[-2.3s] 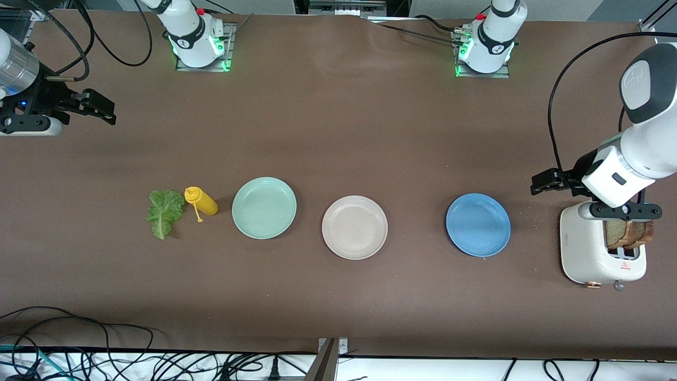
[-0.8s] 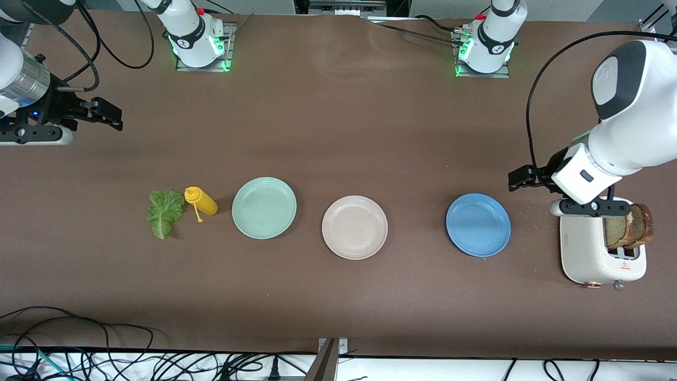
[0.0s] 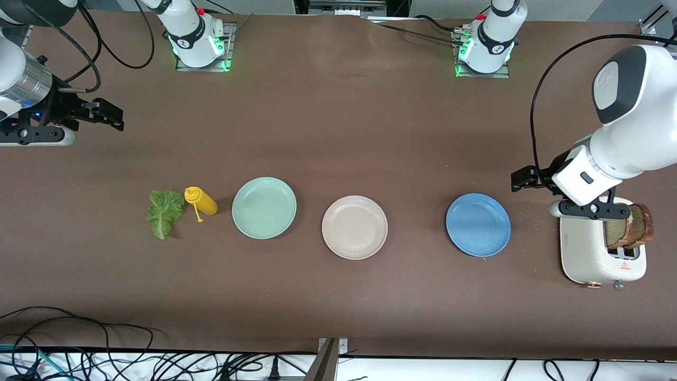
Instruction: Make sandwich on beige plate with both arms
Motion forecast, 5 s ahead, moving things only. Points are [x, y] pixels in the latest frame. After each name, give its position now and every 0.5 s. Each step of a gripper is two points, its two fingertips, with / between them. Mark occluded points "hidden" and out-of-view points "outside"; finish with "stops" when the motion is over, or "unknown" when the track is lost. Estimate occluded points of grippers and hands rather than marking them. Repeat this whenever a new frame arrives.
robot's left gripper: [513, 187]/[551, 191] [527, 190]/[565, 192] [536, 189]/[576, 194] [539, 190]/[578, 194] [539, 190]/[578, 194] [539, 190]/[578, 194] [544, 190]/[584, 194] [594, 193]/[634, 197] [608, 224]/[647, 227] [607, 231]/[644, 234] [612, 231]/[644, 233]

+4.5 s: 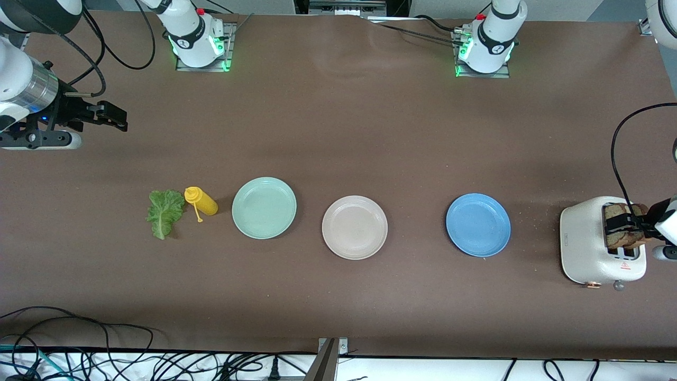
bread slice: [618, 225] [618, 225] [618, 225] [618, 225] [615, 224] [599, 214] [562, 206] [452, 204] [374, 224] [353, 231] [346, 225]
robot's left gripper: [607, 231]/[644, 234] [612, 231]/[644, 233] [610, 231]/[639, 233] [613, 231]/[629, 233] [618, 232]/[623, 233] [627, 224]/[632, 225] [586, 210]/[589, 210] [464, 200]/[466, 199] [373, 229]/[375, 228] [363, 234]/[365, 233] [352, 225]/[354, 224]
robot's right gripper: [83, 128]/[124, 128] [86, 130]/[126, 130] [87, 131]/[127, 131] [87, 132]/[127, 131] [91, 136]/[131, 135] [100, 139]/[139, 137] [103, 140]/[142, 138] stops

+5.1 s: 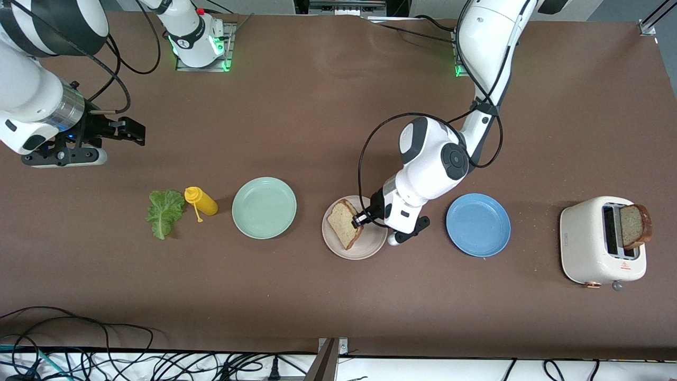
robot's left gripper: [352, 224]/[354, 223] [353, 224]/[355, 223] [350, 227]/[364, 220] [360, 224]/[384, 213] [400, 231]/[426, 221] [455, 221]/[487, 215] [514, 196]/[552, 195] [539, 185]/[579, 184] stops
robot's right gripper: [101, 144]/[141, 142] [103, 143]/[142, 141] [103, 142]/[143, 140] [103, 143]/[143, 141] [106, 147]/[145, 146] [116, 157]/[153, 155] [133, 170]/[166, 167] [123, 191]/[153, 184] [144, 208]/[170, 205] [152, 222]/[172, 220] [159, 224]/[163, 224]

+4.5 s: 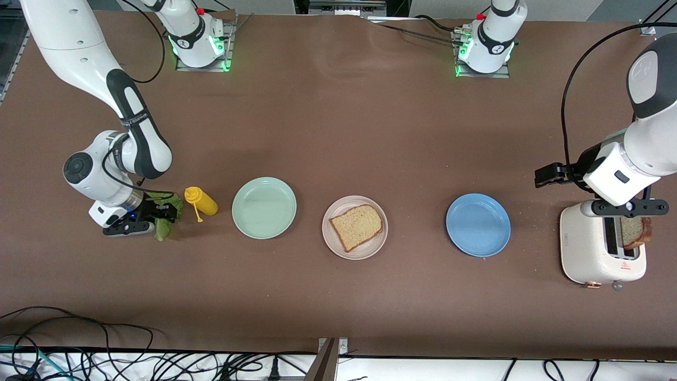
green lettuce leaf: [165, 212] [153, 206] [141, 200] [143, 184] [202, 171] [285, 177] [336, 190] [357, 206] [358, 218] stops
robot's left gripper: [537, 183]/[577, 183] [538, 183]/[577, 183] [540, 183]/[579, 183] [540, 183]/[579, 183] [539, 182]/[579, 182] [540, 182]/[579, 182] [540, 182]/[580, 182] [540, 182]/[580, 182] [544, 183]/[584, 182] [554, 183]/[593, 184] [600, 182]/[642, 184]
robot's right gripper: [153, 222]/[171, 220] [159, 224]/[162, 224] [152, 218]/[155, 217] [131, 187]/[134, 187] [201, 181]/[204, 181] [286, 188]/[288, 189] [335, 201]/[337, 203] [353, 216]/[355, 219] [349, 216]/[362, 230] [328, 208]/[348, 228] [280, 186]/[306, 205]

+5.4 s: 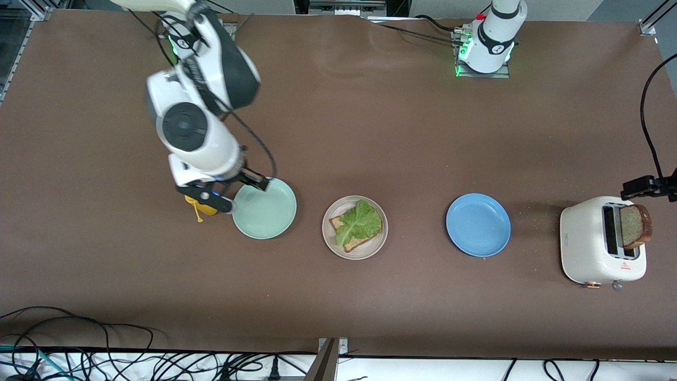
bread slice: [634, 226] [634, 226] [634, 226] [634, 226] [634, 226] [635, 228] [637, 231] [639, 233] [645, 231] [636, 222] [620, 210]
yellow mustard bottle: [201, 201] [201, 201] [201, 201] [201, 201] [201, 201] [200, 203] [198, 206] [197, 208] [199, 221] [216, 220] [238, 215]
robot's left gripper: [623, 196]/[667, 198] [633, 222]/[676, 223] [632, 228]/[673, 227] [626, 227]/[664, 226] [627, 227]/[655, 226] [636, 227]/[642, 227] [637, 228]/[642, 228] [643, 233]/[647, 233] [655, 234]/[658, 234] [667, 219]/[671, 219] [649, 199]/[653, 199]
robot's right gripper: [226, 171]/[258, 185] [161, 146]/[196, 148] [126, 161]/[156, 150] [143, 181]/[162, 159] [172, 198]/[185, 174] [195, 213]/[205, 186] [206, 217]/[214, 195] [209, 213]/[211, 209] [209, 223]/[210, 219] [230, 224]/[232, 222] [251, 219]/[253, 217]

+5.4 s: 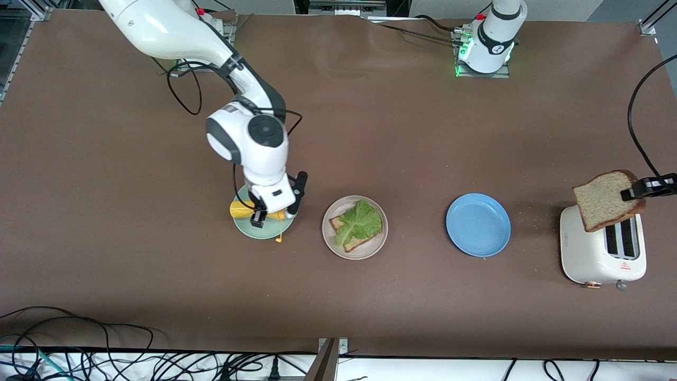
bread slice: [608, 200] [575, 190] [551, 187] [534, 185] [506, 188] [446, 206] [382, 226] [357, 231] [350, 227] stops
yellow mustard bottle: [256, 211] [273, 210] [277, 213] [273, 211] [261, 213] [242, 221] [221, 222] [195, 219] [189, 213] [192, 211] [195, 209]
robot's left gripper: [621, 196]/[624, 196] [586, 185]/[589, 185] [566, 184]/[568, 184] [547, 182]/[550, 181] [523, 182]/[526, 182] [458, 205]/[461, 204] [385, 224]/[387, 222] [358, 230]/[360, 228] [355, 223]/[357, 222] stops
robot's right gripper: [262, 219]/[263, 216] [268, 218]/[268, 215] [275, 224]/[275, 222] [282, 219]/[282, 217] [262, 224]/[264, 221] [247, 231]/[250, 228] [225, 223]/[228, 221] [200, 224]/[202, 220] [205, 218]/[206, 214] [210, 212]/[211, 209] [210, 214]/[212, 205]

